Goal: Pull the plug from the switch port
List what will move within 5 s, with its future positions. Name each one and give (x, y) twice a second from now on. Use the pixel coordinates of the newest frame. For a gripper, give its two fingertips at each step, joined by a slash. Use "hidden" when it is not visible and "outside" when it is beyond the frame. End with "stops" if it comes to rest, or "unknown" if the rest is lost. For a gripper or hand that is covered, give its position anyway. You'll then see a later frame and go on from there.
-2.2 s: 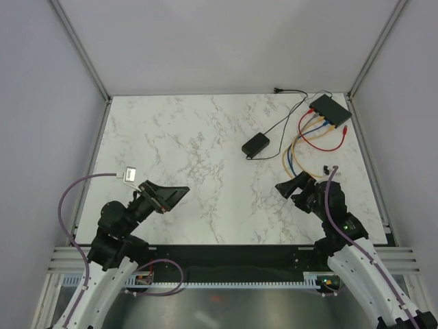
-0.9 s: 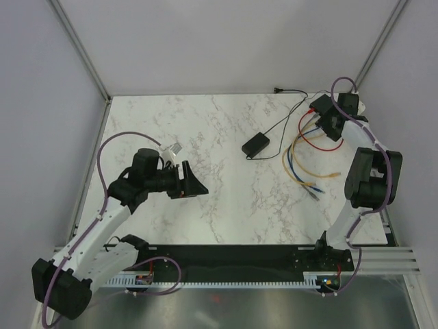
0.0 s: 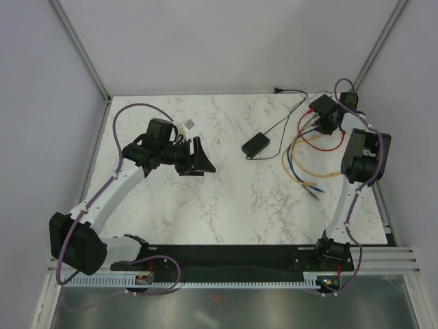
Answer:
black network switch: (331, 110) (329, 110) (329, 110) (329, 110) (329, 111) (329, 111) (329, 111) (329, 111) (328, 112) (311, 128) (299, 138)
black power adapter: (255, 145) (255, 145) (255, 145) (255, 145) (255, 145) (255, 145) (255, 145) (255, 145) (255, 145) (252, 145) (245, 144)
red ethernet cable: (320, 134) (317, 133) (315, 133) (315, 132) (316, 132) (317, 133) (317, 133) (317, 133) (316, 133) (294, 149) (281, 158)
gray ethernet cable: (300, 157) (298, 156) (298, 156) (298, 156) (299, 156) (299, 156) (299, 156) (299, 156) (298, 156) (268, 171) (253, 177)
blue ethernet cable: (302, 156) (300, 154) (300, 154) (300, 154) (300, 154) (300, 155) (300, 155) (300, 155) (300, 155) (270, 170) (255, 177)
yellow ethernet cable: (298, 152) (295, 151) (295, 151) (295, 151) (295, 151) (296, 152) (296, 152) (296, 152) (296, 152) (264, 167) (249, 174)
yellow ethernet cable: (313, 154) (311, 151) (310, 151) (310, 151) (310, 152) (311, 152) (311, 152) (311, 152) (311, 152) (281, 170) (265, 178)
robot's left gripper: (204, 173)/(215, 170) (203, 172)/(214, 169) (203, 171)/(213, 169) (203, 172)/(213, 169) (200, 175)/(211, 173) (199, 175)/(211, 173) (199, 176)/(211, 173) (199, 176)/(211, 173) (200, 173)/(212, 171) (205, 170)/(217, 168) (218, 171)/(230, 168)
robot's right gripper: (313, 125)/(316, 129) (310, 130)/(310, 130) (292, 138)/(292, 138) (304, 127)/(306, 131) (317, 125)/(320, 130) (321, 129)/(325, 132) (325, 124)/(328, 128) (326, 131)/(328, 133) (324, 134)/(324, 134) (296, 151)/(296, 151) (282, 157)/(282, 158)

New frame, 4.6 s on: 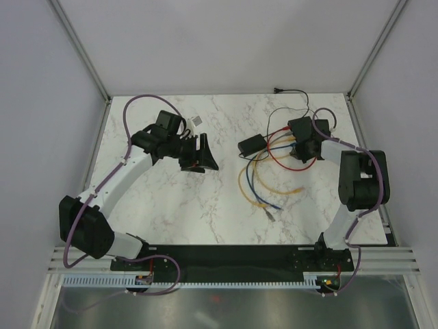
black network switch: (308, 132) (297, 139) stops
black power adapter: (252, 145) (243, 143) (243, 143) (243, 143) (241, 144) (227, 152) (214, 159) (203, 165) stops
red ethernet cable: (289, 152) (279, 160) stops
gray ethernet cable: (262, 174) (251, 178) stops
blue ethernet cable: (264, 173) (253, 178) stops
yellow ethernet cable: (258, 170) (246, 175) stops
yellow ethernet cable: (274, 173) (263, 180) stops
black power cord: (290, 110) (287, 112) (287, 112) (287, 112) (285, 113) (273, 115) (261, 116) (251, 118) stops
robot's left gripper: (205, 170)/(218, 168) (221, 171)/(233, 169) (218, 174)/(229, 172) (212, 171)/(224, 170) (211, 172)/(224, 171) (211, 173)/(224, 172) (210, 172)/(228, 171) (237, 165)/(250, 164) (277, 163)/(289, 162) (286, 160)/(296, 159) (283, 162)/(293, 160)
robot's right gripper: (291, 154)/(291, 154) (280, 156)/(283, 159) (284, 118)/(290, 124) (291, 124)/(296, 129) (291, 126)/(291, 126) (242, 118)/(242, 118) (247, 122)/(251, 126) (291, 127)/(297, 131) (307, 137)/(312, 140) (306, 142)/(311, 145) (304, 140)/(313, 143)

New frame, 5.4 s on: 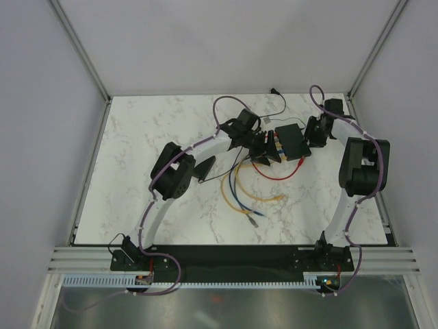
black network switch: (293, 142) (287, 144) (284, 146) (284, 146) (284, 146) (285, 148) (288, 153) stops
red ethernet cable: (275, 161) (267, 163) (263, 164) (263, 164) (263, 164) (266, 169) (271, 176) stops
gray ethernet cable: (247, 178) (239, 178) (235, 179) (235, 179) (235, 179) (236, 186) (241, 199) stops
blue ethernet cable: (248, 178) (240, 179) (235, 180) (235, 180) (235, 180) (237, 187) (242, 199) stops
yellow ethernet cable: (242, 175) (235, 176) (230, 177) (230, 177) (230, 177) (232, 183) (236, 193) stops
yellow ethernet cable: (258, 180) (250, 182) (245, 183) (245, 183) (245, 183) (248, 189) (254, 199) stops
robot's left gripper: (271, 164)/(281, 161) (273, 156)/(284, 154) (264, 150)/(272, 150) (255, 136)/(263, 135) (254, 131)/(261, 129) (254, 132)/(261, 130) (256, 140)/(264, 138) (262, 143)/(270, 140) (263, 146)/(270, 144) (264, 146)/(270, 145) (266, 150)/(271, 149)
robot's right gripper: (301, 143)/(308, 145) (292, 147)/(299, 150) (287, 146)/(294, 148) (266, 141)/(269, 142) (258, 142)/(259, 142) (257, 145)/(258, 146) (264, 157)/(266, 158) (288, 141)/(291, 143) (287, 143)/(288, 144) stops

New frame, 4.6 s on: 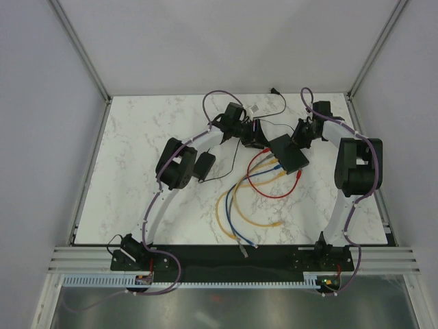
red ethernet cable: (272, 177) (272, 177) (272, 177) (272, 178) (272, 178) (273, 179) (273, 180) (273, 180) (275, 183) (275, 187) (263, 188)
robot's left gripper: (264, 148)/(270, 146) (267, 150)/(271, 149) (267, 150)/(269, 149) (268, 150)/(269, 149) (267, 151)/(268, 149) (266, 152)/(268, 151) (266, 153)/(267, 152) (266, 153)/(267, 152) (266, 154)/(267, 153) (264, 160)/(264, 159) (261, 156)/(261, 156)
robot's right gripper: (286, 146)/(287, 146) (286, 146)/(286, 146) (285, 146)/(285, 146) (284, 146)/(284, 146) (274, 150)/(285, 151) (275, 152)/(287, 152) (273, 154)/(286, 153) (273, 154)/(286, 154) (273, 153)/(283, 154) (276, 147)/(285, 149) (274, 146)/(284, 149)

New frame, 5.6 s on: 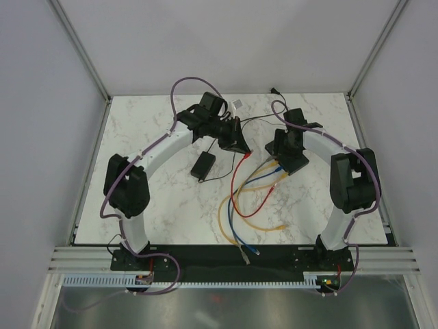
red ethernet cable: (249, 190) (212, 163) (178, 138) (170, 140) (162, 149) (159, 151) stops
robot's left gripper: (248, 152)/(249, 152) (204, 124)/(205, 124) (156, 102)/(156, 101) (149, 113)/(149, 113) (127, 125)/(134, 118) (155, 123)/(164, 116) (245, 135)/(250, 132) (262, 147)/(266, 144) (265, 148)/(270, 146) (271, 154)/(276, 152) (270, 156)/(275, 153)
robot's right gripper: (274, 157)/(288, 160) (277, 164)/(291, 166) (277, 165)/(292, 167) (279, 165)/(293, 167) (279, 165)/(294, 166) (275, 162)/(296, 165) (278, 156)/(296, 159) (283, 156)/(288, 157) (280, 156)/(283, 156) stops

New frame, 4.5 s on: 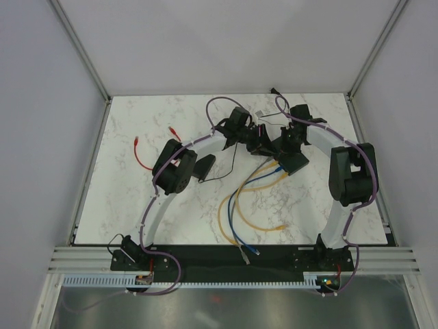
gray ethernet cable: (244, 206) (244, 206) (244, 206) (244, 206) (244, 206) (245, 206) (245, 206) (245, 208) (245, 209) (245, 210) (245, 218)
robot's left gripper: (271, 154)/(276, 152) (270, 156)/(275, 153) (267, 155)/(272, 153) (268, 157)/(273, 156) (270, 157)/(273, 157) (272, 157)/(273, 156) (272, 157)/(273, 156) (271, 158)/(272, 157) (271, 159)/(272, 158) (271, 159)/(272, 159) (267, 167)/(268, 167)
robot's right gripper: (279, 156)/(280, 156) (279, 156)/(281, 156) (279, 156)/(281, 156) (280, 156)/(281, 156) (280, 156)/(280, 156) (278, 156)/(281, 156) (278, 155)/(286, 156) stops

